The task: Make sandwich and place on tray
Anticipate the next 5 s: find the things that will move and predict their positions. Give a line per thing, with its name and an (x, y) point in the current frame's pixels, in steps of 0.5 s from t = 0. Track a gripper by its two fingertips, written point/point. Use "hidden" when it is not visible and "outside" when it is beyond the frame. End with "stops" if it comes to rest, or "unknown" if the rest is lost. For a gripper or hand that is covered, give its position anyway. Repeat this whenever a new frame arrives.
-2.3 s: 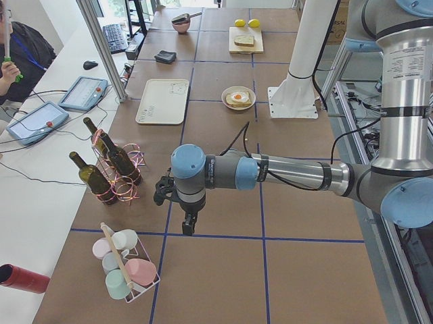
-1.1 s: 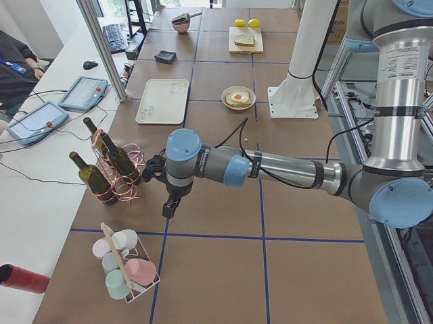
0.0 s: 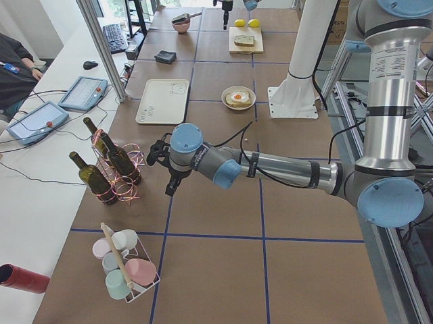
bread slice: (244, 40) (244, 40) (244, 40) (244, 40) (244, 40) (244, 40) (244, 40) (242, 41) (238, 41) (231, 44) (220, 50)
robot's left gripper: (172, 191)/(183, 171) (181, 179)/(188, 159) (184, 175)/(189, 156) (184, 173)/(189, 153) (184, 172)/(189, 153) (184, 172)/(189, 153) (185, 173)/(190, 154) (185, 173)/(190, 154) (184, 172)/(189, 153) (188, 166)/(192, 147) (199, 151)/(201, 133)
robot's right gripper: (225, 30)/(226, 25) (233, 31)/(234, 26) (237, 39)/(238, 34) (243, 36)/(244, 31) (245, 38)/(245, 34) (245, 39)/(246, 36) (245, 39)/(245, 37) (245, 38)/(245, 38) (242, 35)/(242, 35) (232, 33)/(232, 33) (220, 36)/(220, 36)

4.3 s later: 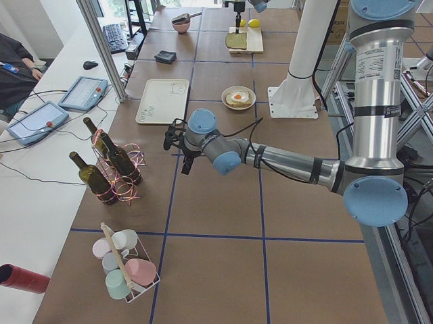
bread slice: (236, 41) (226, 47) (215, 54) (227, 75) (236, 90) (238, 92) stops
robot's left gripper: (185, 170)/(190, 151) (194, 159)/(197, 141) (202, 143)/(203, 126) (203, 140)/(203, 122) (203, 139)/(203, 121) (205, 134)/(205, 118) (213, 121)/(213, 105) (226, 111)/(225, 98) (235, 110)/(234, 102) (239, 111)/(238, 105) (240, 112)/(239, 108)
robot's right gripper: (237, 34)/(237, 34) (226, 33)/(226, 33) (217, 46)/(217, 46) (227, 70)/(227, 70) (237, 82)/(237, 82) (237, 85)/(237, 84) (227, 76)/(229, 74) (219, 65)/(222, 60) (218, 61)/(220, 55) stops

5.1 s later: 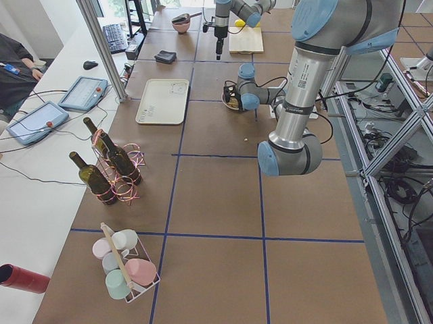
bread slice: (238, 92) (238, 89) (237, 86) (226, 81) (211, 76) (188, 84) (165, 91) (159, 93) stops
white plate with egg on toast: (238, 98) (238, 95) (238, 91) (227, 86) (213, 81) (190, 88) (168, 95) (162, 97) stops
robot's left gripper: (240, 112)/(239, 108) (242, 112)/(242, 110) (242, 103)/(242, 103) (235, 95)/(235, 94) (220, 93)/(220, 92) (199, 100)/(199, 99) (181, 102)/(181, 101) (175, 104)/(175, 104) (175, 106)/(173, 103) (182, 114)/(175, 102) (181, 122)/(178, 107)
robot's right gripper: (218, 60)/(220, 55) (218, 60)/(220, 54) (217, 56)/(219, 50) (219, 47)/(219, 39) (218, 34)/(216, 27) (217, 28)/(215, 21) (216, 21)/(215, 15) (216, 20)/(214, 14) (215, 20)/(214, 14) (214, 19)/(213, 13) (212, 14)/(210, 7)

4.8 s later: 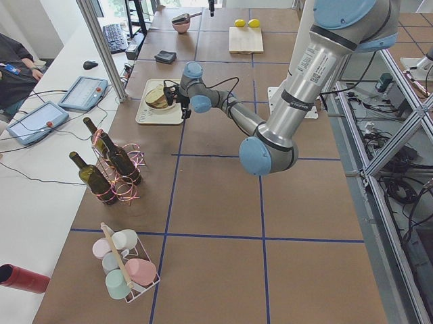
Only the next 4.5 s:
robot's left gripper: (183, 118)/(178, 104) (175, 137)/(176, 121) (162, 172)/(170, 155) (171, 212)/(181, 190) (180, 236)/(189, 213) (185, 245)/(194, 221) (191, 238)/(197, 214) (197, 238)/(204, 215) (200, 243)/(207, 218) (200, 243)/(207, 219)
robot's right gripper: (213, 16)/(211, 10) (212, 8)/(210, 1) (216, 4)/outside (217, 4)/outside (218, 3)/outside (218, 3)/outside (218, 3)/outside (219, 2)/outside stops

